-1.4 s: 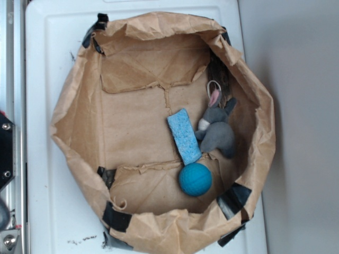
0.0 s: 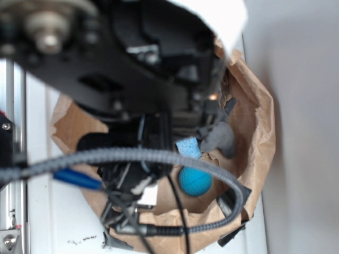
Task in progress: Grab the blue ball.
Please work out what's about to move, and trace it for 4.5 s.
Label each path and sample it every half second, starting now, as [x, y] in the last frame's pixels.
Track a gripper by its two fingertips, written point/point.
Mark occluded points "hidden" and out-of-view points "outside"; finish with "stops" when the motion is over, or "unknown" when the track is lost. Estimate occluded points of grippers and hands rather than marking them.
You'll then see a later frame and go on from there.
blue ball: [195, 179] [195, 179] [195, 179] [195, 179] [195, 179] hidden [195, 179] hidden hidden [192, 144]
gray plush rabbit: [217, 127] [217, 127] [217, 127] [217, 127] [217, 127] [217, 127] [217, 127] [211, 123] hidden hidden
light blue sponge: [184, 137] [184, 137] [184, 137] [184, 137] hidden [184, 137] hidden [174, 133] [173, 132] [172, 130]
black robot gripper: [146, 146]/[146, 58] [143, 150]/[143, 69] [142, 170]/[146, 107] [176, 150]/[191, 95] [185, 156]/[198, 106] [199, 180]/[205, 132] [197, 191]/[214, 150] [183, 187]/[202, 156] [181, 174]/[199, 145] [183, 161]/[202, 131]

